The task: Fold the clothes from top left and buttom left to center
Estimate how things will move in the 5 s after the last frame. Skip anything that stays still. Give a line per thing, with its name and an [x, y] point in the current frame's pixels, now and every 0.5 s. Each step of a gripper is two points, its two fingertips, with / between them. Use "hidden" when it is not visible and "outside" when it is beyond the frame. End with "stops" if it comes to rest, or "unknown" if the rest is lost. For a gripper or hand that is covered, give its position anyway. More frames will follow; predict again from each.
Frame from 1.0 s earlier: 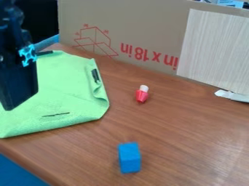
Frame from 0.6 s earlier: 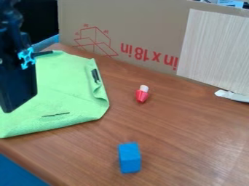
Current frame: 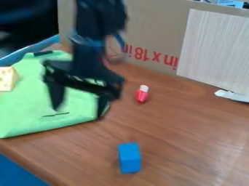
green cloth: [46, 93] [46, 93] [46, 93] [46, 93] [46, 93] [46, 93] [46, 93] [46, 93] [43, 93] [38, 91] [31, 88]
black robot gripper: [56, 110]/[100, 118] [96, 92]/[127, 94] [111, 73]/[138, 74] [101, 73]/[126, 73] [93, 73]/[117, 75] [88, 77]/[110, 79] [86, 79]/[103, 81] [89, 79]/[96, 80] [76, 71]/[80, 72] [49, 62]/[54, 62] [24, 56]/[29, 57]

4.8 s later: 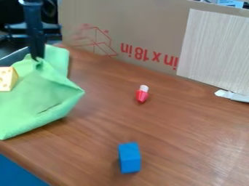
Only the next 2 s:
green cloth: [35, 90] [26, 85] [22, 83] [20, 83] [19, 83]
black robot gripper: [35, 59]/[40, 60] [6, 51]/[11, 52] [0, 51]/[0, 52] outside outside

